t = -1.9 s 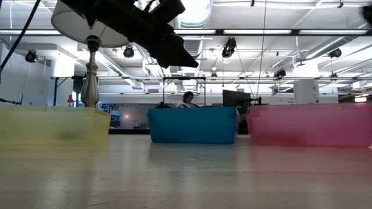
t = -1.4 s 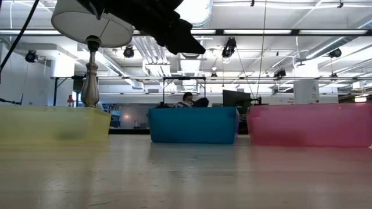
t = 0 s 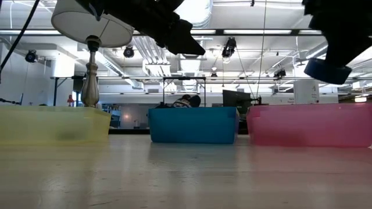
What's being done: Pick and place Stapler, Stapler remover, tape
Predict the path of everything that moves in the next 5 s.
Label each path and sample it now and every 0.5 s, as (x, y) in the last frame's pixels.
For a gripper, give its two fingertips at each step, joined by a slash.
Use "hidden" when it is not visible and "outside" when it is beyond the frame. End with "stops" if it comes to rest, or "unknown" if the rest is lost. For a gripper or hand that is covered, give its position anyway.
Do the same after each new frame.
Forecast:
blue tape roll: (327, 71) (324, 92) (321, 112) (319, 132) (322, 135) stops
robot's left gripper: (197, 49)/(202, 52) (197, 53)/(202, 56) (196, 56)/(202, 58) (193, 62)/(199, 63) (191, 65)/(197, 67) (191, 66)/(196, 67) (191, 66)/(196, 67) (191, 66)/(196, 68) (190, 68)/(195, 70) (189, 68)/(194, 70) (147, 33)/(147, 33)
robot's right gripper: (330, 75)/(332, 74) (314, 105)/(316, 104) (320, 122)/(321, 121) (307, 125)/(308, 122) (306, 125)/(308, 122) (310, 129)/(311, 125) (305, 128)/(307, 126) (268, 107)/(269, 108) (304, 121)/(305, 120) (286, 108)/(286, 108) (274, 64)/(272, 64)

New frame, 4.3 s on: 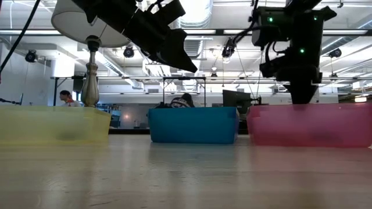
robot's left gripper: (190, 68)/(195, 70) (167, 49)/(168, 49) (126, 42)/(126, 41) (104, 40)/(104, 40) (91, 41)/(91, 41) (89, 54)/(88, 53) stops
robot's right gripper: (299, 118)/(299, 118) (269, 85)/(268, 85) (284, 47)/(282, 47) (292, 43)/(291, 44) (302, 45)/(301, 46) stops

